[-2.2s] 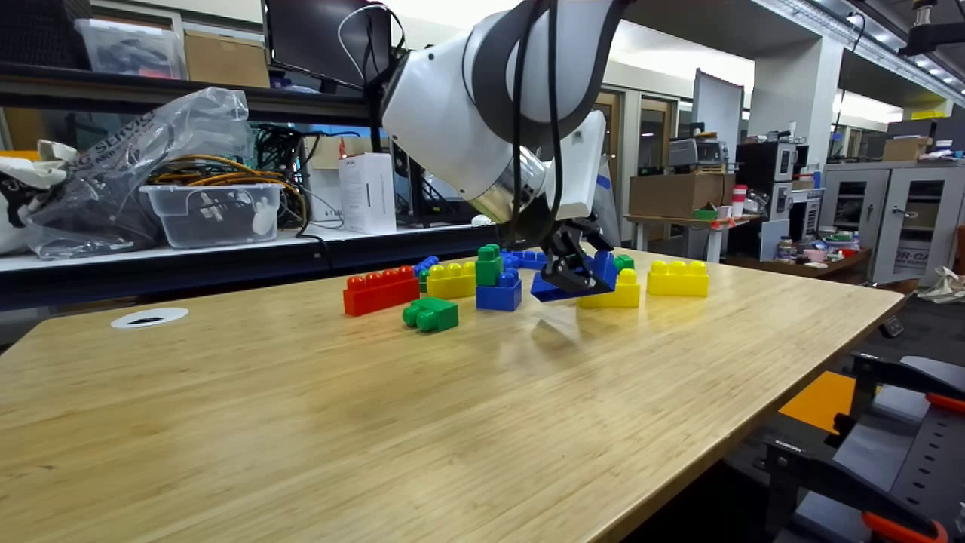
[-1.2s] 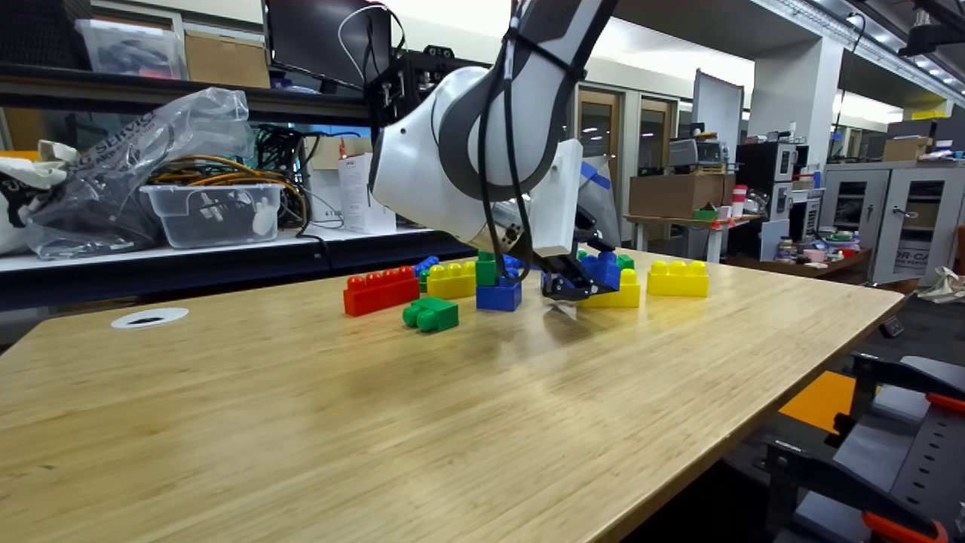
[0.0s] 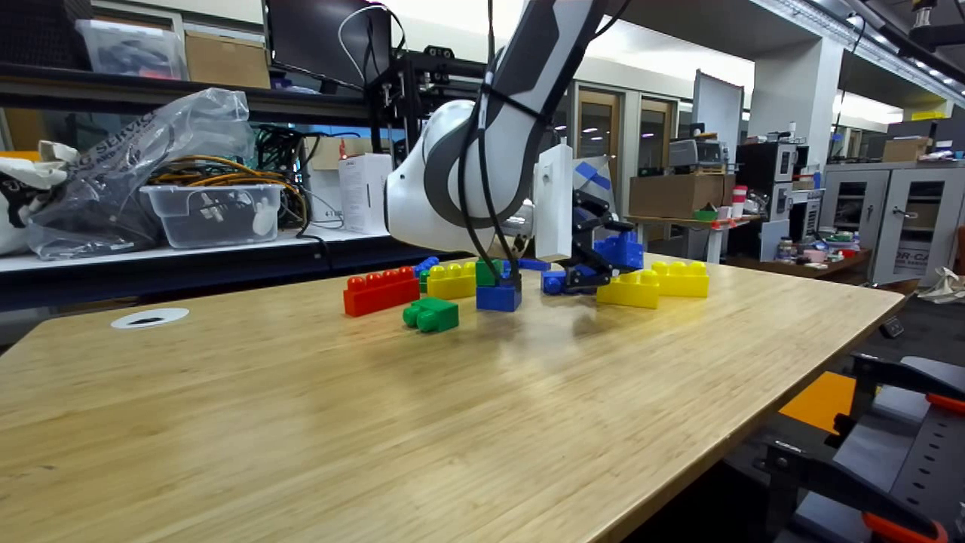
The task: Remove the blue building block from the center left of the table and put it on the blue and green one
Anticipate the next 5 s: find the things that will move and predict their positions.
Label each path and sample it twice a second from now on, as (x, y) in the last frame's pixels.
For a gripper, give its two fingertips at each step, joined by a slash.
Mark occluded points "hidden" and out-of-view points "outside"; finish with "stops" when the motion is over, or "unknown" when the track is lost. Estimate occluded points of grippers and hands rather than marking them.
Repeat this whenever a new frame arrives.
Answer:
long blue building block: (617, 253) (632, 239) (626, 241) (620, 244) (622, 257) (625, 270) (632, 270) (639, 270) (639, 268) (639, 268) (635, 283)
gripper: (627, 232)/(628, 268) (643, 216)/(647, 253) (647, 215)/(651, 253) (629, 225)/(632, 264) (635, 243)/(640, 282) (633, 246)/(638, 285) (638, 245)/(643, 283) (649, 246)/(654, 283) (648, 246)/(653, 283) (648, 245)/(654, 284) (641, 240)/(650, 294)

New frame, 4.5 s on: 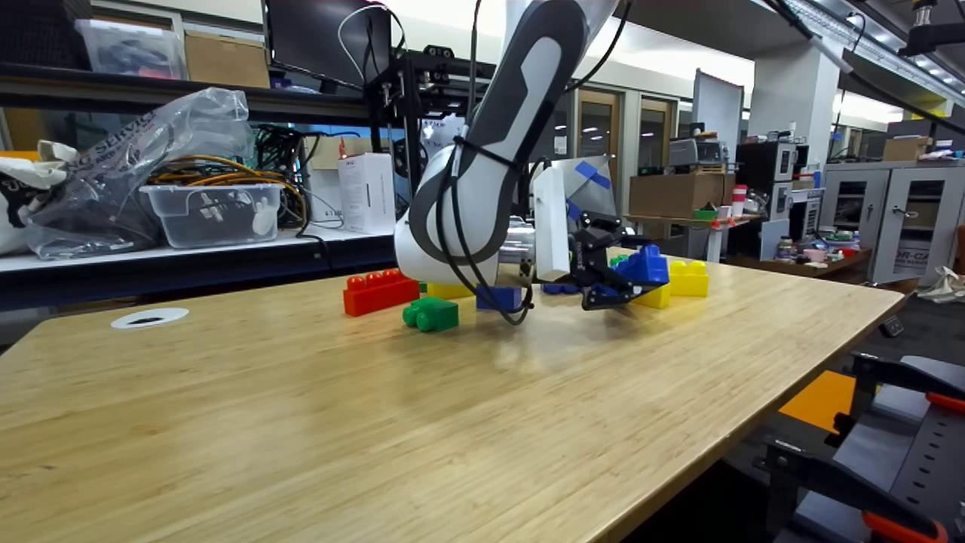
long blue building block: (639, 268) (635, 284) (632, 296) stops
gripper: (647, 245)/(654, 284) (641, 240)/(650, 294) (625, 252)/(635, 305) (575, 257)/(586, 304) (558, 228)/(568, 266) (572, 206)/(570, 234) (599, 205)/(574, 219) (633, 230)/(596, 238) (653, 249)/(609, 251) (665, 262)/(616, 261) (676, 270)/(627, 270)

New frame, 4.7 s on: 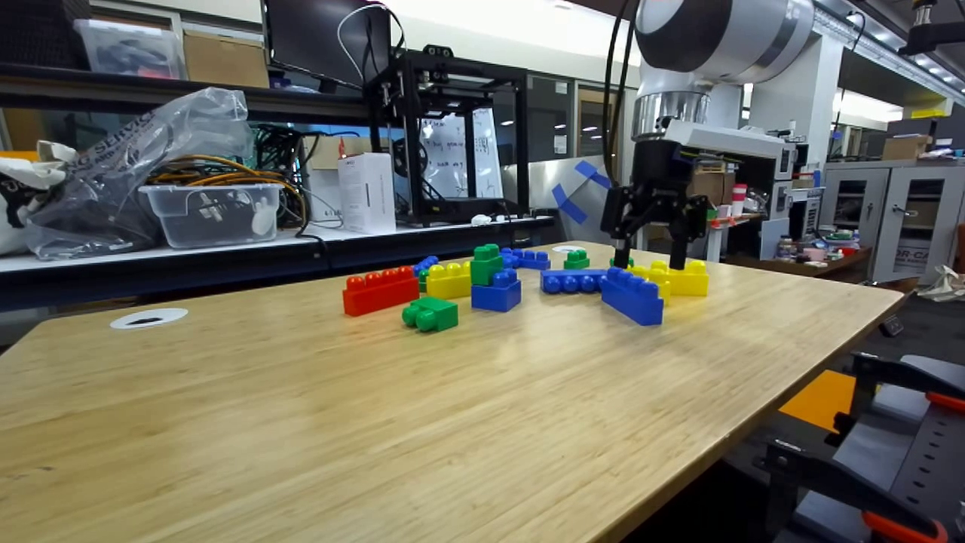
long blue building block: (632, 296) (632, 296) (632, 296) (632, 296) (632, 296) (632, 296) (630, 296) (618, 285) (590, 246) (563, 171) (552, 149)
gripper: (673, 267)/(623, 267) (673, 275)/(625, 275) (671, 287)/(623, 289) (665, 296)/(616, 297) (671, 305)/(622, 306) (675, 306)/(625, 307) (665, 313)/(635, 313) (659, 313)/(640, 314) (628, 259)/(614, 262) (614, 181)/(610, 182) (598, 157)/(602, 158)

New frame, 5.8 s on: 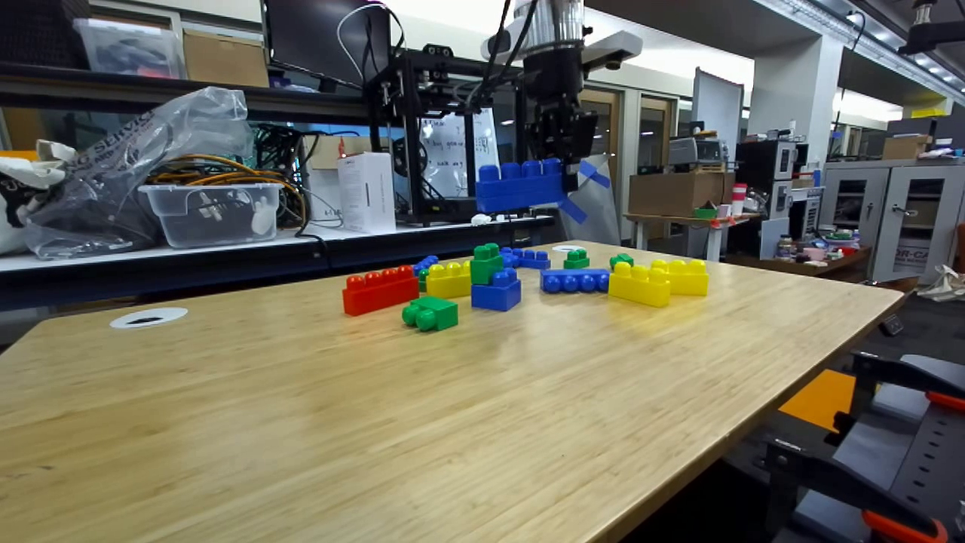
long blue building block: (522, 187) (530, 203) (531, 208) (530, 208) (528, 208) (518, 207) (511, 223) (513, 244) (514, 243) (510, 246) (500, 250)
gripper: (555, 190)/(569, 192) (552, 200)/(569, 200) (546, 204)/(564, 204) (546, 204)/(564, 203) (546, 204)/(563, 203) (526, 196)/(544, 197) (512, 215)/(531, 216) (512, 236)/(532, 237) (520, 234)/(539, 236) (515, 238)/(533, 239) (509, 245)/(527, 247)

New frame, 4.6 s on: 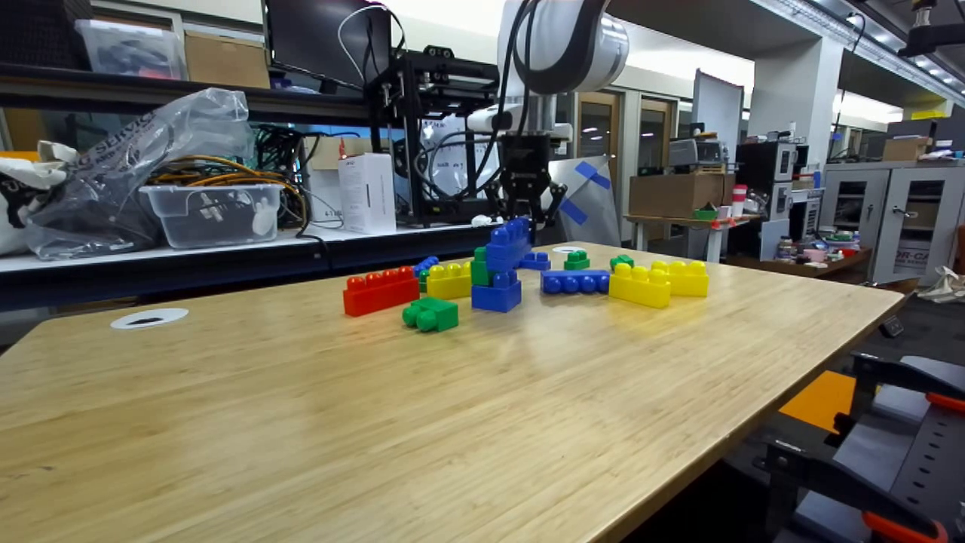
long blue building block: (508, 247) (499, 250) (498, 249) (500, 253) (503, 257) (505, 261) stops
gripper: (513, 240)/(532, 241) (509, 245)/(527, 247) (507, 243)/(525, 246) (511, 254)/(529, 256) (516, 256)/(533, 258) (514, 258)/(532, 260) (512, 267)/(531, 268) (512, 266)/(530, 267) (503, 259)/(531, 261) (487, 234)/(534, 237) (496, 182)/(545, 180)

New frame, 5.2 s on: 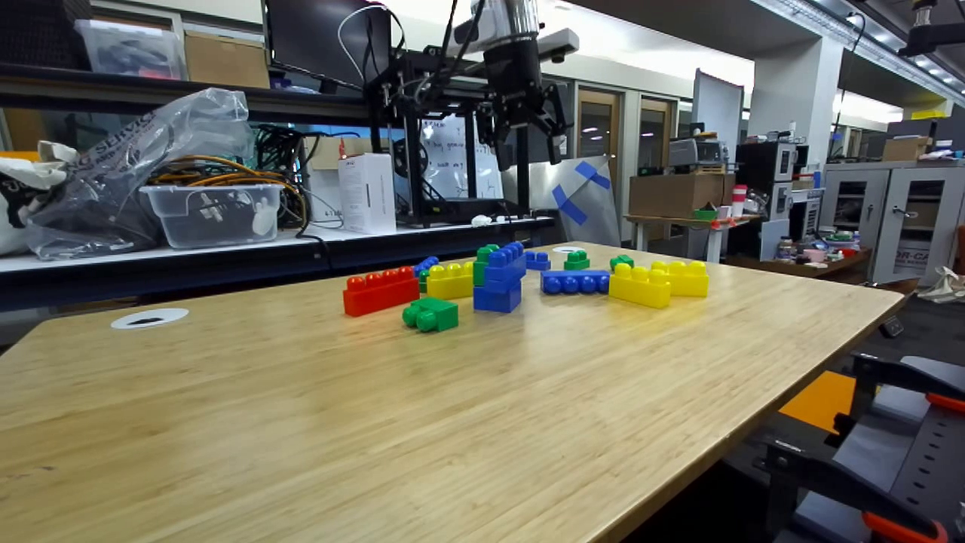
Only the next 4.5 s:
gripper: (505, 168)/(553, 163) (509, 162)/(542, 154) (510, 189)/(516, 185) (503, 200)/(499, 199) (499, 220)/(499, 220) (505, 228)/(505, 228) (510, 235)/(510, 235) (512, 239)/(511, 239) (515, 247)/(515, 248) (516, 247)/(516, 248)

